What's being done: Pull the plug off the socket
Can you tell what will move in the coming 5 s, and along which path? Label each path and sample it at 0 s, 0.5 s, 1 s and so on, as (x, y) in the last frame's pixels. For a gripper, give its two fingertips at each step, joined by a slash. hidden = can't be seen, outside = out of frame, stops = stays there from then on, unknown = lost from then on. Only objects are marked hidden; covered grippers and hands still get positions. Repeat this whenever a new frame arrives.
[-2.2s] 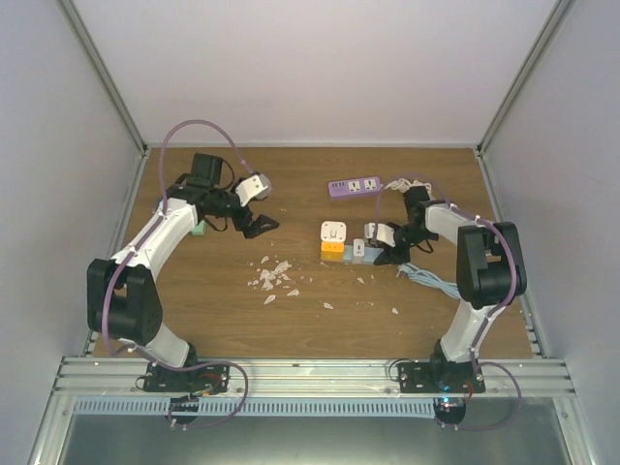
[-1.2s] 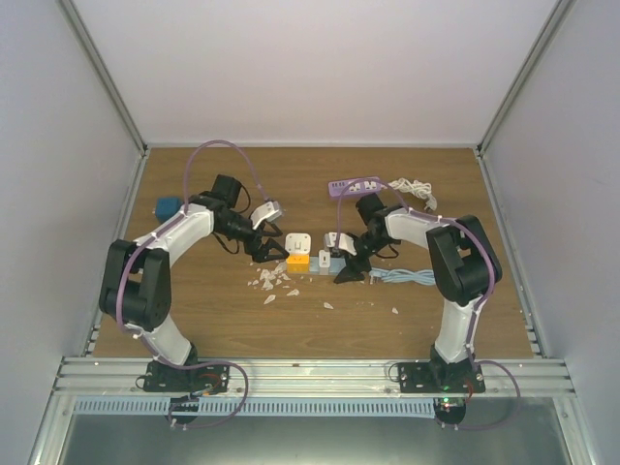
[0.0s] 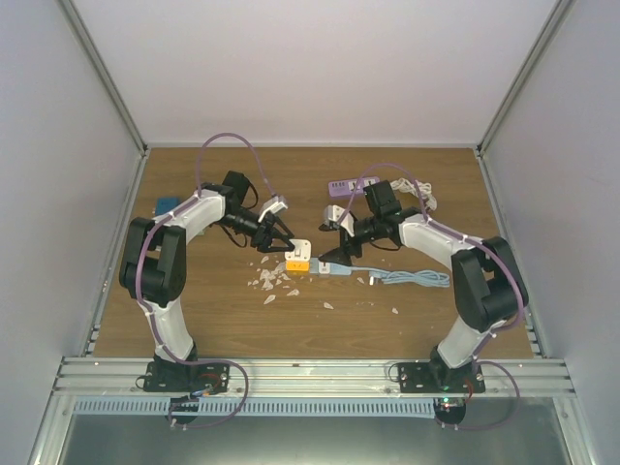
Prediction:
robot's right gripper: (320, 259)/(320, 230) (311, 258)/(309, 231) (309, 267)/(310, 238) (303, 266)/(306, 240) (302, 266)/(305, 241) (302, 266)/(303, 242) stops

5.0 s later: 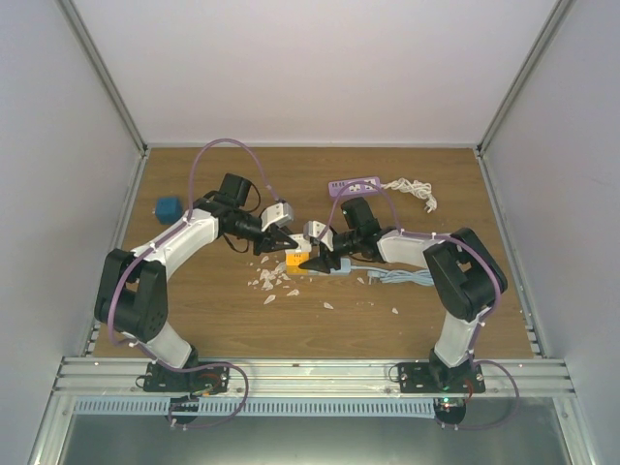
white square plug adapter: (298, 243) (296, 242) (295, 236) (297, 232) (299, 230) (300, 229) (302, 228) (305, 218) (310, 210) stops
robot's left gripper: (296, 241)/(297, 246) (294, 240)/(294, 244) (293, 230)/(293, 235) (294, 230)/(294, 235) (294, 225)/(295, 237) (290, 221)/(291, 234) (294, 226)/(295, 231) (297, 217)/(297, 221) (301, 210)/(301, 214) stops
robot's right gripper: (301, 266)/(301, 246) (301, 260)/(301, 232) (304, 254)/(304, 234) (303, 245)/(304, 231) (306, 237)/(306, 231) (309, 234)/(309, 229) (310, 234)/(310, 229) (319, 232)/(323, 207) (316, 217)/(325, 188) (314, 218)/(323, 187) (312, 221)/(320, 189)

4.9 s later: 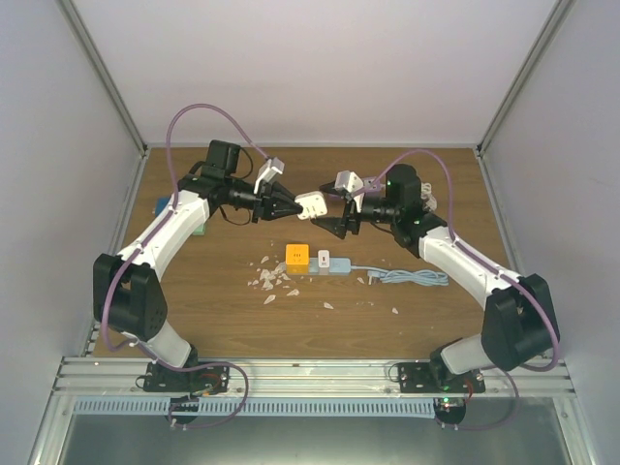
white square plug adapter: (311, 205) (312, 207) (312, 206) (311, 206) (301, 208) (260, 204) (224, 193) hidden hidden hidden hidden
robot's left gripper: (302, 206)/(302, 210) (304, 208)/(303, 213) (304, 206)/(303, 211) (305, 207)/(305, 212) (294, 209)/(294, 213) (256, 209)/(259, 212) (216, 195)/(220, 198) (196, 185)/(200, 189) (197, 187)/(201, 192) (199, 189)/(215, 210) (235, 185)/(249, 216)
robot's right gripper: (312, 221)/(320, 189) (311, 220)/(319, 189) (310, 215)/(317, 187) (310, 209)/(315, 182) (315, 201)/(323, 173) (318, 204)/(325, 175) (318, 205)/(326, 177) (320, 210)/(328, 181) (321, 214)/(330, 186) (323, 223)/(331, 195) (328, 226)/(339, 191)

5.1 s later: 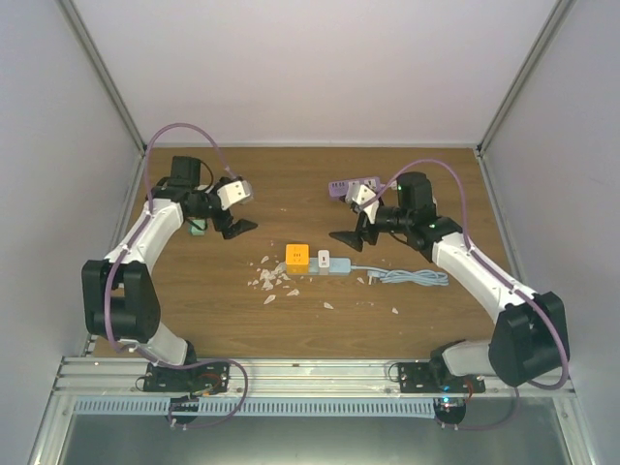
yellow cube adapter: (297, 259) (297, 259) (297, 259) (297, 259) (297, 259) (297, 258) (294, 257) (293, 255) (294, 254) (293, 255) (274, 235)
robot's left gripper: (246, 195)/(256, 226) (277, 229)/(279, 260) (291, 235)/(292, 266) (298, 245)/(297, 271) (299, 246)/(298, 266) (298, 245)/(298, 265) (295, 245)/(295, 265) (293, 241)/(294, 260) (295, 240)/(294, 263) (294, 243)/(292, 265) (273, 218)/(275, 239)
robot's right gripper: (331, 234)/(341, 199) (332, 255)/(336, 222) (324, 273)/(324, 243) (318, 272)/(317, 247) (316, 271)/(315, 254) (316, 270)/(315, 253) (313, 269)/(312, 252) stops

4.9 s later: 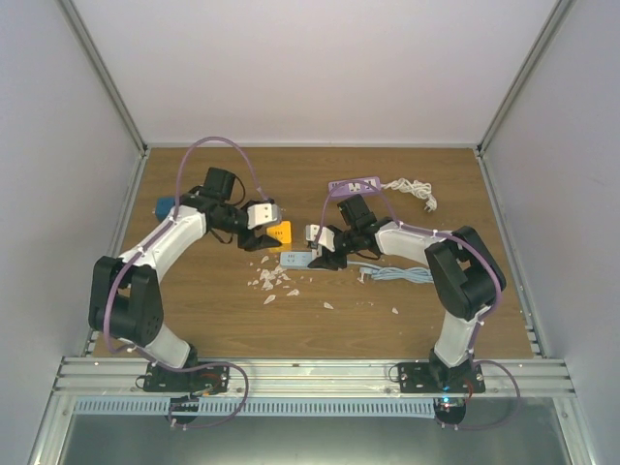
yellow cube adapter: (279, 236) (238, 226) (195, 242) (166, 253) (162, 252) (163, 252) (163, 251) (163, 251) hidden hidden hidden
robot's left gripper: (278, 222)/(280, 244) (235, 212)/(240, 231) (193, 226)/(204, 242) (159, 241)/(175, 252) (154, 242)/(171, 252) (154, 238)/(175, 250) (155, 227)/(180, 241) (197, 199)/(218, 219) (280, 215)/(285, 245) (305, 232)/(305, 263) (319, 242)/(318, 270)
robot's right gripper: (310, 265)/(310, 249) (313, 269)/(314, 244) (312, 266)/(314, 238) (312, 262)/(314, 232) (312, 262)/(315, 232) (313, 262)/(316, 232) (314, 263)/(317, 233) (329, 271)/(332, 241) (337, 276)/(340, 246) (338, 277)/(341, 249) (334, 271)/(337, 246)

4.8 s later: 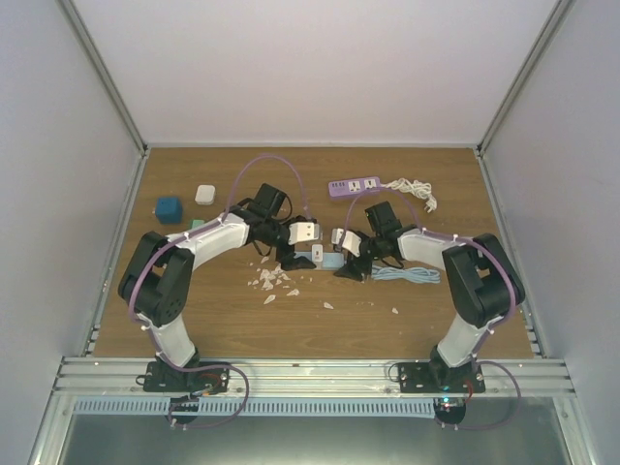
slim white charger plug: (317, 256) (317, 256) (317, 256) (317, 256) (317, 258) (317, 257) (314, 260) (312, 260) (300, 250) (260, 232) (227, 246)
robot's left gripper: (315, 239)/(315, 268) (320, 244)/(319, 267) (317, 244)/(317, 271) (319, 249)/(318, 268) (318, 250)/(317, 268) (318, 249)/(318, 266) (316, 251)/(315, 269) (320, 249)/(319, 267) (303, 242)/(304, 258) (258, 219)/(265, 232) (218, 237)/(226, 251)
robot's right gripper: (336, 275)/(339, 248) (333, 269)/(336, 248) (334, 269)/(335, 255) stops

